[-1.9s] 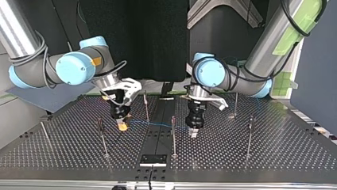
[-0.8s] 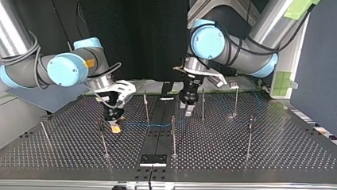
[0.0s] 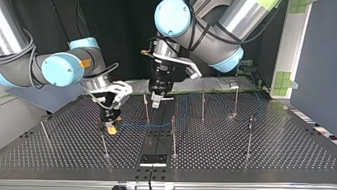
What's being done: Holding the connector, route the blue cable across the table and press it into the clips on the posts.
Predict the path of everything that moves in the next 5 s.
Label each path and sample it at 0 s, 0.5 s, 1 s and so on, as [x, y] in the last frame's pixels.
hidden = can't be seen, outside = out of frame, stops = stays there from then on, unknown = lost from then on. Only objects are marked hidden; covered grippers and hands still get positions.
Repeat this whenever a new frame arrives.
blue cable with connector: [188, 109] [188, 109] [187, 109] [186, 109] [187, 109] [187, 108] [186, 107] [185, 104] [183, 101] [182, 99] [181, 99]
robot's left gripper: [155, 103] [153, 112] [153, 130] [152, 137] [156, 134] [161, 123] [163, 114] [167, 101] [170, 93] [165, 93] [165, 89]
robot's right gripper: [116, 126] [116, 126] [116, 126] [115, 126] [116, 126] [119, 122] [120, 114] [123, 105] [125, 96] [129, 85] [129, 82]

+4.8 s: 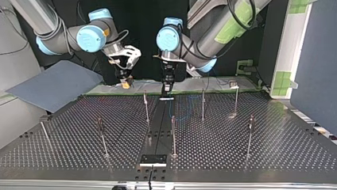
blue cable with connector: [182, 99] [181, 99] [179, 99] [178, 100] [178, 103] [177, 103] [176, 102] [174, 101] [172, 100] stops
robot's left gripper: [167, 90] [161, 88] [159, 90] [157, 97] [164, 111] [167, 108] [163, 99] [156, 94] [144, 91] [140, 85] [137, 83]
robot's right gripper: [128, 82] [131, 80] [125, 84] [119, 89] [116, 94] [112, 101] [110, 102] [111, 102] [110, 102] [109, 102] [105, 102]

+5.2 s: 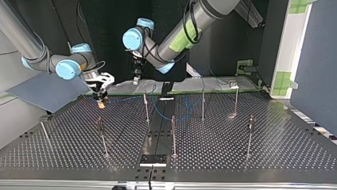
blue cable with connector: [170, 100] [170, 100] [170, 100] [170, 100] [169, 100] [168, 100] [166, 100] [162, 99] [158, 100] stops
robot's left gripper: [136, 81] [129, 86] [129, 94] [134, 99] [132, 102] [130, 102] [128, 104] [125, 105] [117, 108] [123, 120] [123, 118]
robot's right gripper: [105, 103] [103, 103] [103, 103] [102, 103] [102, 103] [102, 103] [95, 110] [84, 114] [71, 119] stops

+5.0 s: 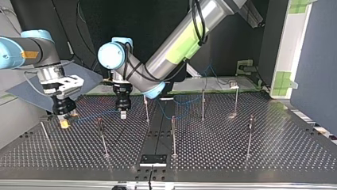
robot's left gripper: [123, 118] [123, 132] [125, 137] [129, 140] [128, 133] [119, 126] [128, 129] [119, 124] [132, 104] [133, 91] [144, 88]

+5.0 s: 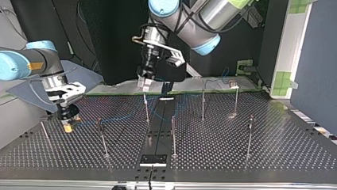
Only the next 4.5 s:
robot's left gripper: [144, 88] [156, 81] [167, 73] [176, 63] [184, 51] [189, 42] stops

